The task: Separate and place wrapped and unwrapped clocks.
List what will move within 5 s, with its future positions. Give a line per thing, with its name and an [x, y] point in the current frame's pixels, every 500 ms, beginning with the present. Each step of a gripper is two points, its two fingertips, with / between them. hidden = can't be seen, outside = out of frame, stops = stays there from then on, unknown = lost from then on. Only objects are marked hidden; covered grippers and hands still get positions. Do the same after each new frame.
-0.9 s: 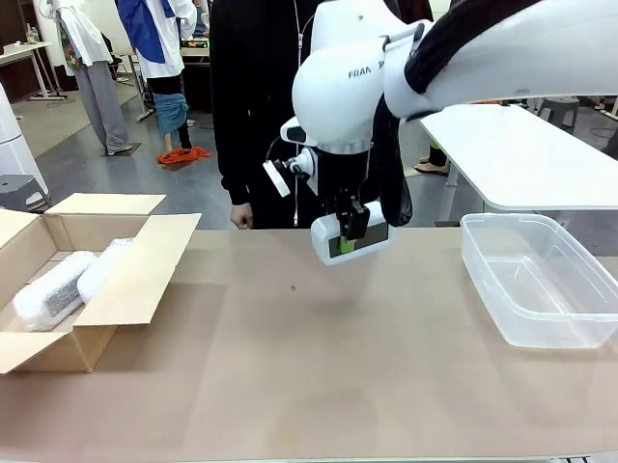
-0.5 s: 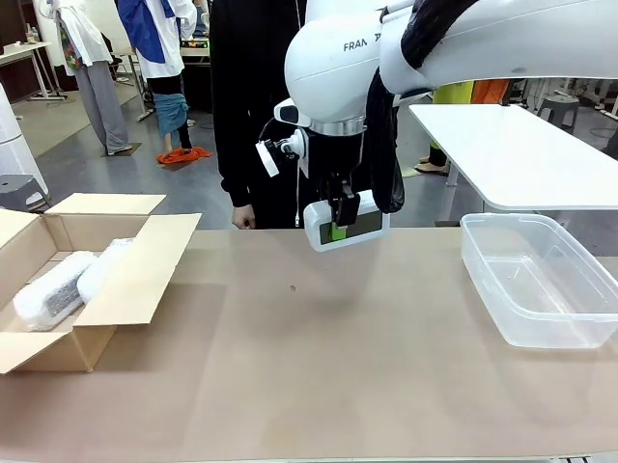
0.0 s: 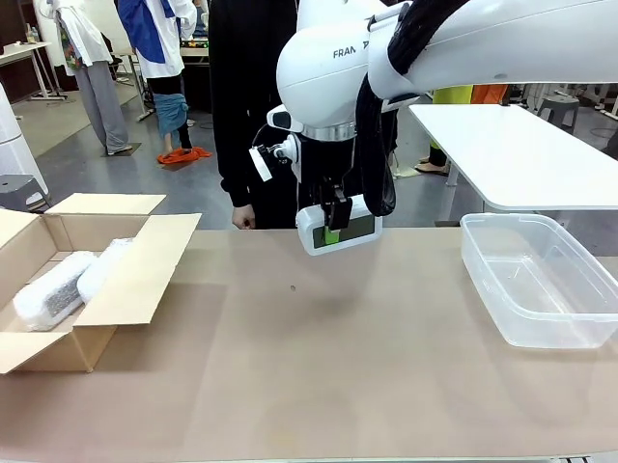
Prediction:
white digital clock: [339, 225] [340, 223] [340, 223] [346, 220] [374, 209] [403, 197] [450, 200] [488, 208] [514, 224] [517, 251] [521, 278]
robot's right gripper: [322, 226]/[330, 241] [323, 224]/[331, 239] [323, 224]/[331, 239] [322, 223]/[330, 238] [347, 214]/[337, 227] [398, 193]/[380, 199] [443, 194]/[424, 197] [494, 204]/[473, 204] [513, 221]/[491, 219] [540, 253]/[520, 253] [523, 280]/[503, 281]

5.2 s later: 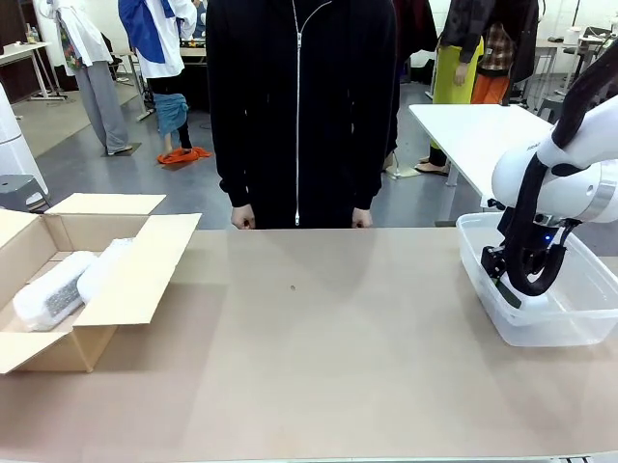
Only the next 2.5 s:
robot's right gripper: [510, 288]/[491, 289] [513, 287]/[492, 288] [527, 278]/[490, 281] [537, 258]/[498, 263] [545, 237]/[506, 242] [543, 233]/[504, 239]

